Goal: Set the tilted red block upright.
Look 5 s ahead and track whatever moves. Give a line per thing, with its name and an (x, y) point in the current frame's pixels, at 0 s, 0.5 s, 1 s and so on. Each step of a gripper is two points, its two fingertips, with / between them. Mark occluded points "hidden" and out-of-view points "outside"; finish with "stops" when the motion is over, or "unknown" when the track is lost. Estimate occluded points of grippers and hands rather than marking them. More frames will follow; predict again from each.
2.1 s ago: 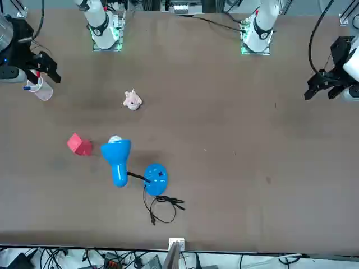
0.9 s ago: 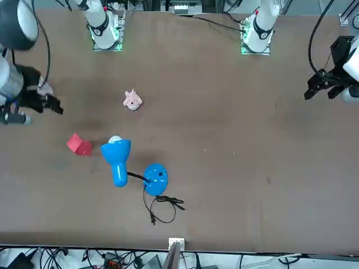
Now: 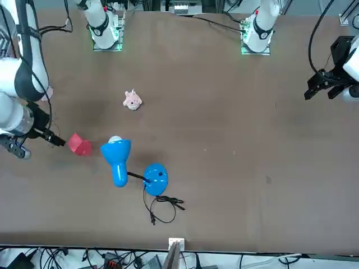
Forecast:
left gripper: (64, 145)/(49, 138) (69, 147)/(56, 138) (74, 149)/(63, 138) (77, 150)/(68, 138) (80, 151)/(71, 138) stops

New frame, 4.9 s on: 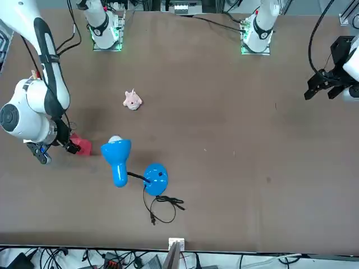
left gripper: (80, 150)/(72, 140) (81, 149)/(72, 139) (80, 147)/(71, 139) (79, 145)/(69, 139) (78, 142)/(67, 138) (80, 141)/(68, 140) (81, 140)/(68, 141) (81, 141)/(68, 142) stops

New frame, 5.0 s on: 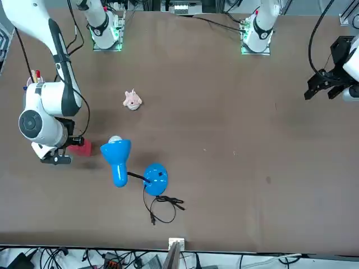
left gripper: (83, 143)/(70, 143) (83, 143)/(70, 143) (83, 143)/(70, 143) (84, 143)/(70, 143) (84, 143)/(70, 143) (86, 143)/(67, 144) (84, 142)/(66, 143) (76, 137)/(56, 138) (68, 127)/(46, 128) (65, 109)/(41, 109) (59, 96)/(35, 98)

